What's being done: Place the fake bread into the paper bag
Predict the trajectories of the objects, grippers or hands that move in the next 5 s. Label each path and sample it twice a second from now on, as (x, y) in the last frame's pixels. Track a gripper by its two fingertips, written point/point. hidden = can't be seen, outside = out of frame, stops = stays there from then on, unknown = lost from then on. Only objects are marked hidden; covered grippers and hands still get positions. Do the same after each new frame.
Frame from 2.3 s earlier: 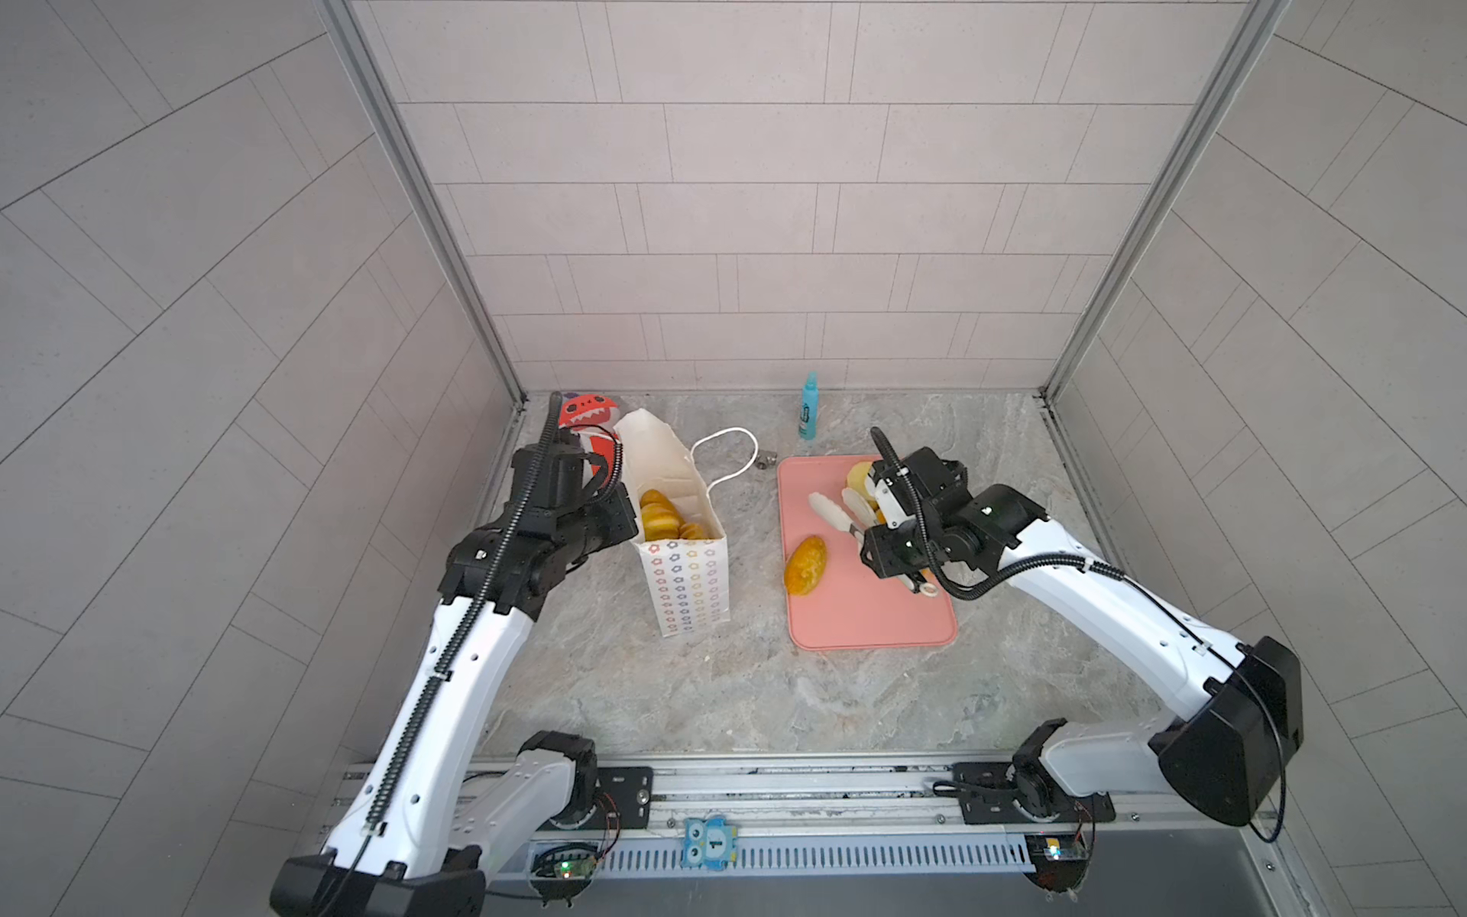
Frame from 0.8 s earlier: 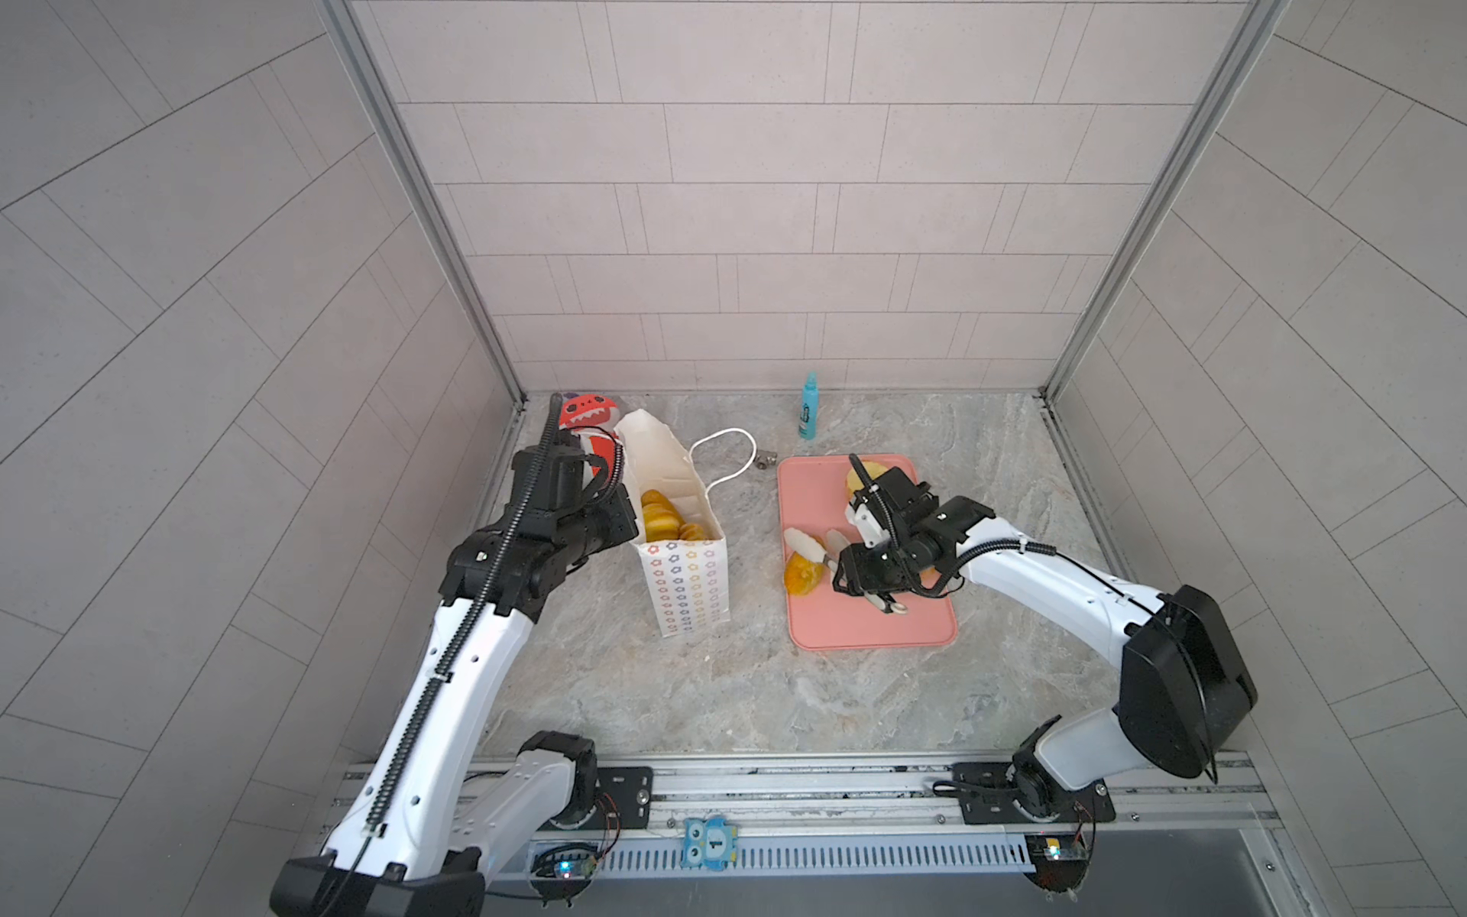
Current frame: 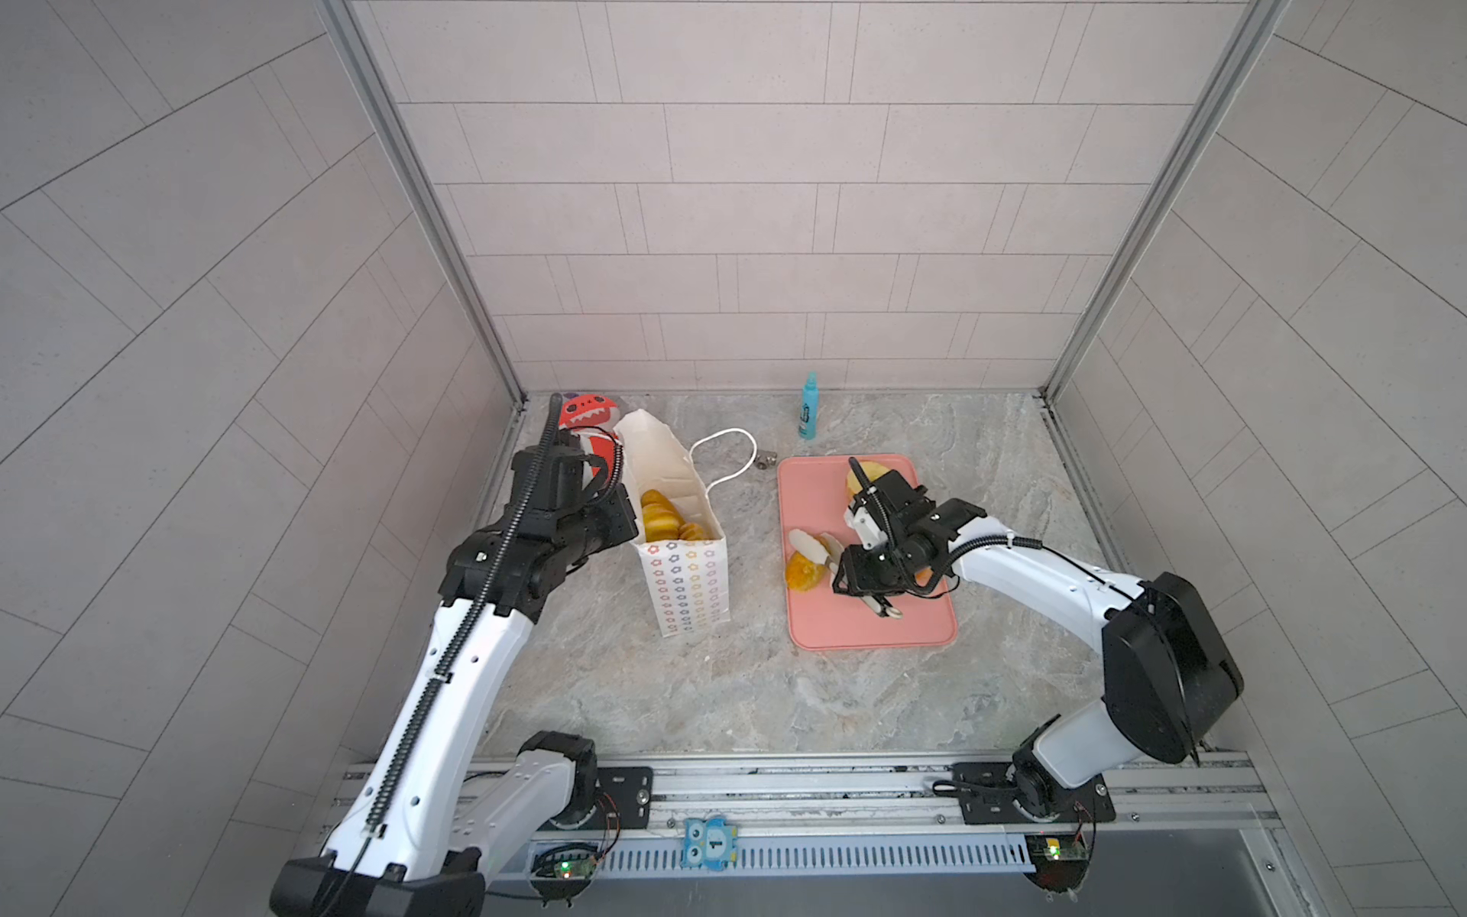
oval golden bread roll: (805, 564) (811, 557) (824, 545) (838, 509) (845, 476) (847, 448) (849, 417) (832, 401) (782, 410) (728, 434) (698, 461)
white-tipped tongs: (841, 569) (855, 564) (869, 554) (885, 523) (897, 493) (904, 467) (909, 441) (896, 426) (852, 432) (799, 449) (766, 469)
right gripper: (834, 575)/(846, 564) (848, 569)/(860, 557) (860, 558)/(874, 547) (876, 529)/(890, 517) (886, 502)/(902, 490) (892, 479)/(911, 465) (895, 455)/(915, 442) (882, 443)/(903, 428) (838, 452)/(861, 435) (789, 469)/(812, 450) (757, 486)/(780, 467)

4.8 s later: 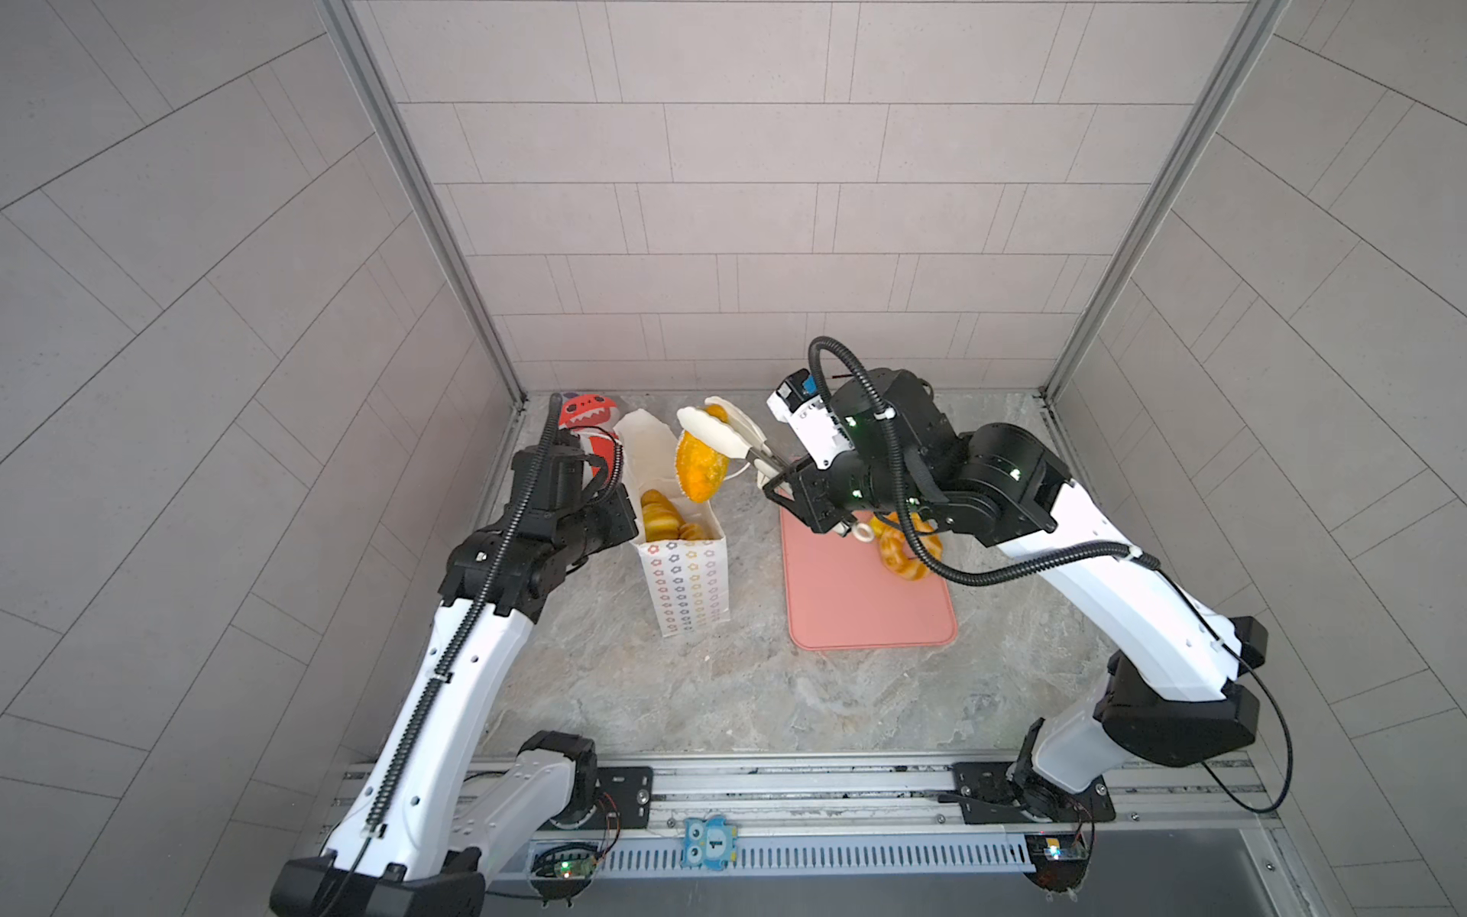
oval golden bread roll: (704, 456) (690, 468) (677, 479) (674, 486) (666, 518) stops
white-tipped tongs: (773, 465) (756, 474) (739, 482) (732, 486) (731, 484) (736, 479) (763, 454) (825, 429) (887, 432) (913, 463) (923, 506)
right gripper: (763, 484)/(786, 465) (749, 490)/(771, 471) (734, 496)/(755, 476) (727, 500)/(748, 479) (727, 500)/(749, 475) (729, 495)/(754, 470) (759, 470)/(782, 447) (814, 445)/(839, 426) (873, 445)/(899, 430) (902, 475)/(927, 461) (913, 515)/(936, 502)

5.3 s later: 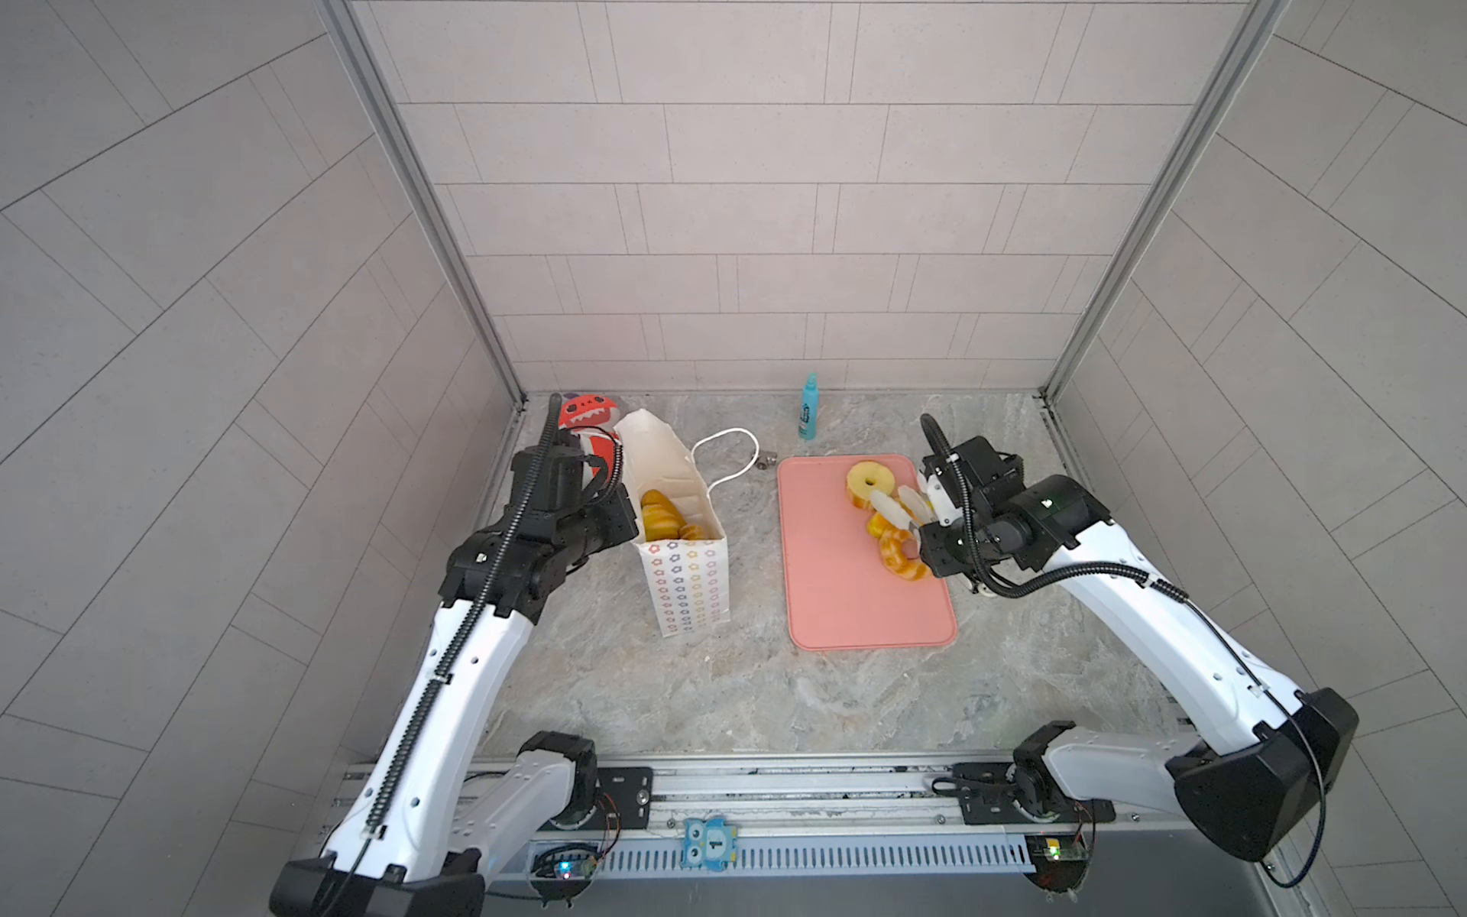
braided ring bread: (910, 548) (910, 548) (910, 548) (909, 546) (908, 545) (907, 542) (904, 538) (900, 530) (896, 523) (893, 500) (889, 477)
white-tipped tongs: (928, 532) (934, 555) (933, 575) (930, 578) (926, 579) (923, 577) (922, 573) (924, 566) (926, 559) (925, 543) (924, 527)
right gripper: (919, 539)/(942, 527) (923, 560)/(946, 548) (919, 580)/(940, 566) (915, 583)/(935, 569) (911, 584)/(931, 570) (910, 580)/(926, 568) (910, 574)/(922, 563) (911, 566)/(924, 556) (912, 557)/(926, 548) (913, 543)/(927, 534) (915, 530)/(928, 520)

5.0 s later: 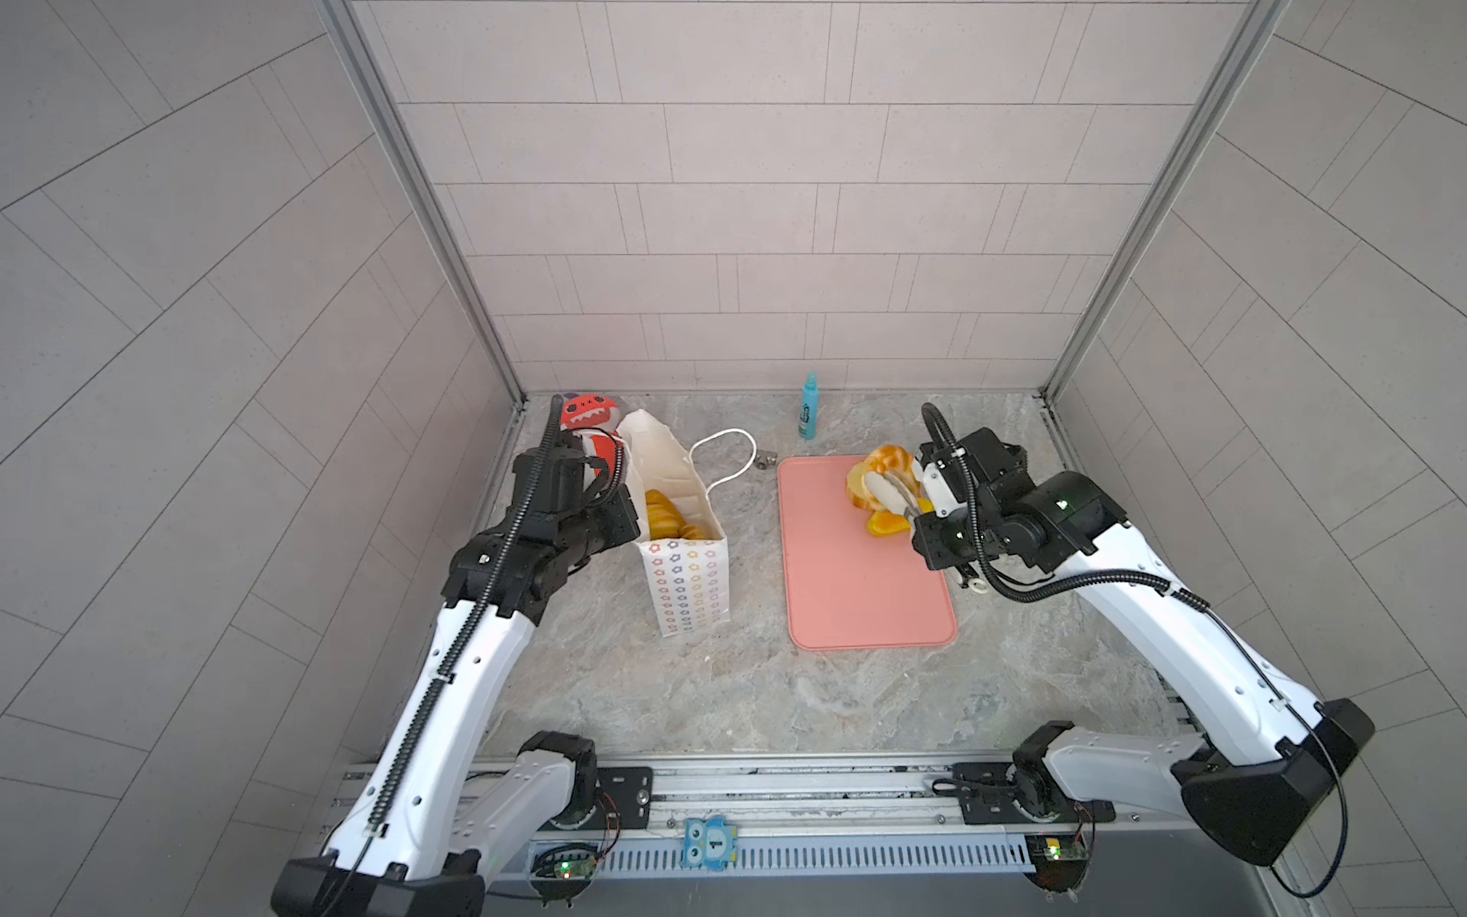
braided ring bread: (889, 477) (894, 438) (889, 413) (822, 404) (756, 395) (697, 400) (668, 414) (658, 429) (647, 438) (647, 444) (657, 447)
white-tipped tongs: (924, 527) (928, 497) (928, 472) (872, 465) (816, 457) (768, 458) (742, 465) (729, 473) (713, 477) stops
right gripper: (915, 530)/(928, 520) (919, 502)/(935, 493) (915, 484)/(933, 470) (862, 480)/(881, 463) (810, 476)/(830, 457) (761, 479)/(783, 458) (733, 486)/(756, 465) (720, 494)/(743, 472) (706, 497)/(727, 475) stops

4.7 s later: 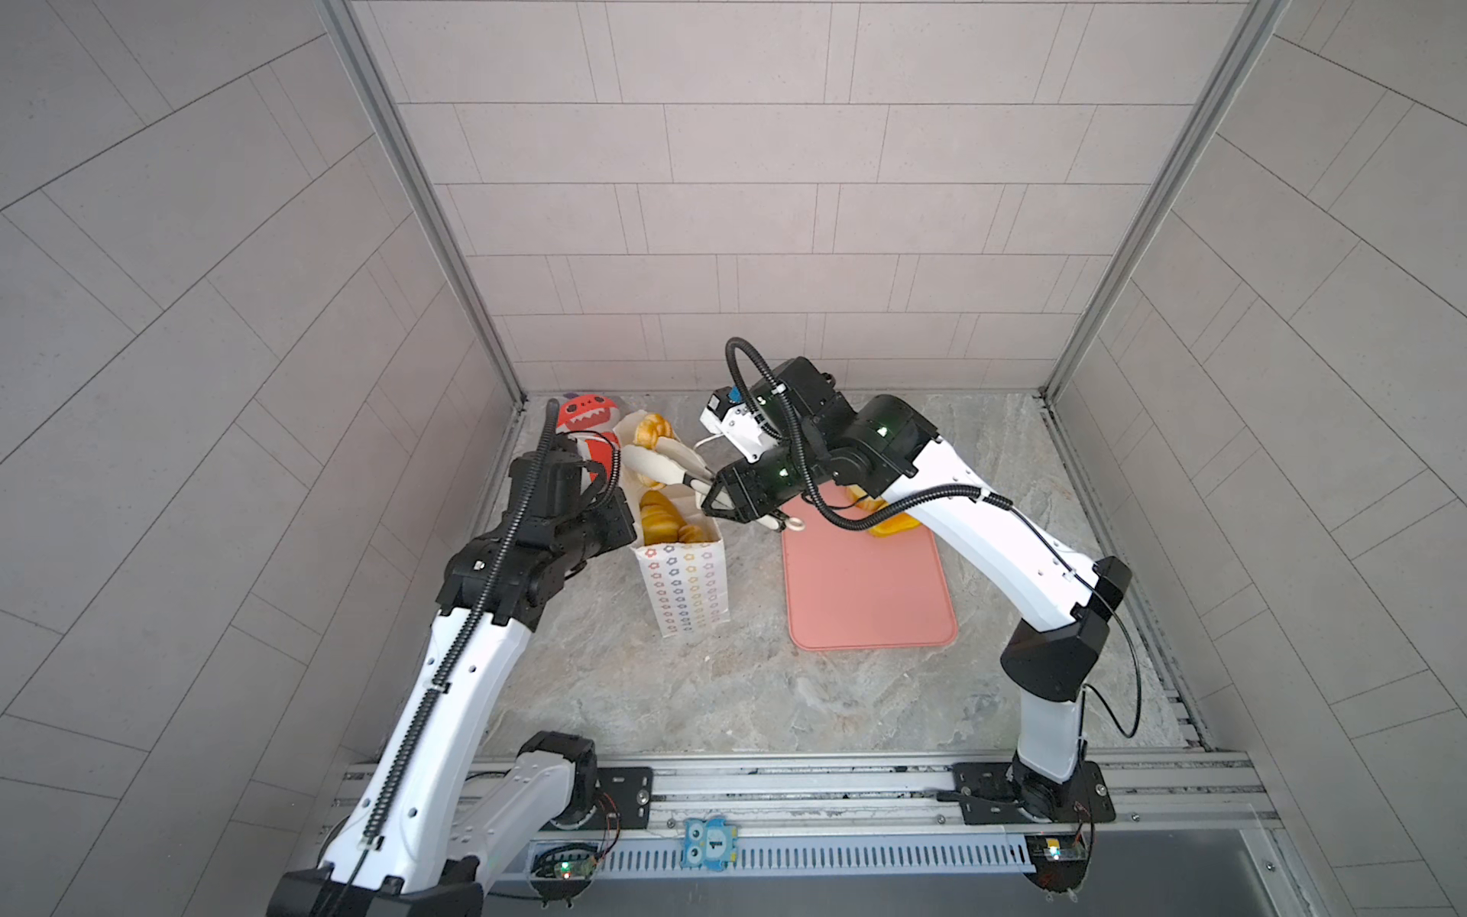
braided ring bread: (651, 447) (661, 452) (670, 471) (678, 502) stops
white-tipped tongs: (708, 479) (715, 479) (731, 476) (751, 466) (825, 420) (896, 428) (910, 448) (910, 462) (908, 479) (910, 487) (908, 494)
right gripper: (701, 502)/(724, 472) (708, 501)/(731, 471) (724, 496)/(747, 467) (744, 487)/(767, 459) (813, 439)/(839, 418) (880, 442)/(906, 426) (897, 458)/(919, 443) (899, 469)/(919, 457) (899, 483)/(917, 472) (901, 492)/(919, 480) (899, 498)/(917, 487)

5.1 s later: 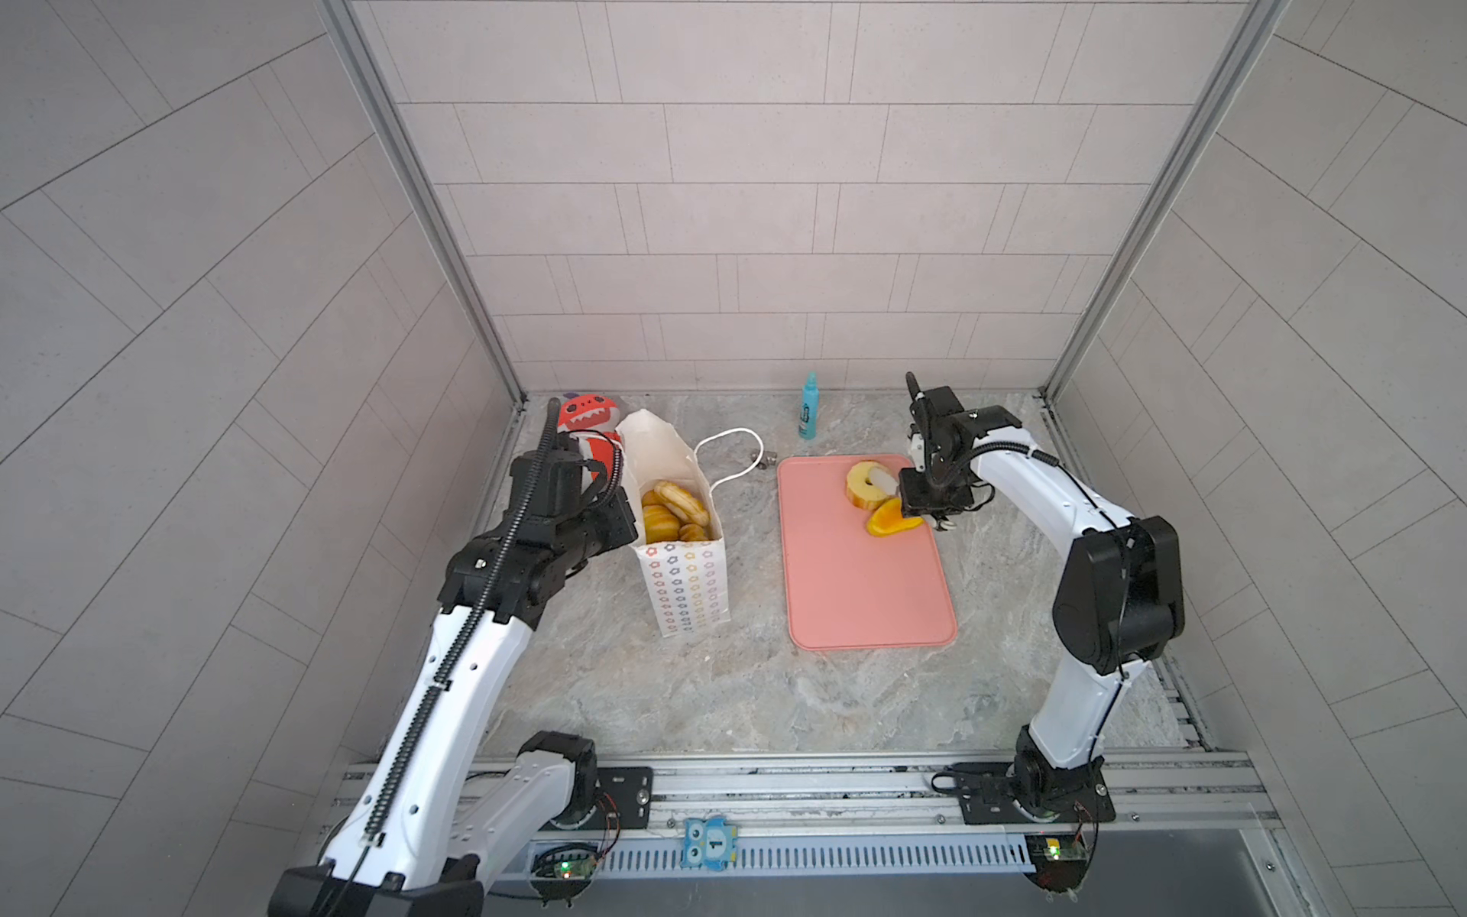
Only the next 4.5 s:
pale yellow donut: (869, 484) (869, 484) (866, 477) (865, 467) (866, 452) (866, 431) (870, 399) (878, 356) (854, 338) (784, 358)
white-tipped tongs: (908, 495) (905, 495) (906, 492) (909, 485) (915, 480) (922, 472) (929, 450) (943, 417) (928, 404) (869, 417)
right gripper: (899, 500)/(917, 488) (899, 500)/(912, 488) (898, 494)/(911, 485) (903, 488)/(915, 478) (907, 487)/(921, 475) (911, 482)/(927, 469) (916, 461)/(934, 447) (927, 430)/(947, 416) (911, 419)/(934, 404) (855, 435)/(878, 417)

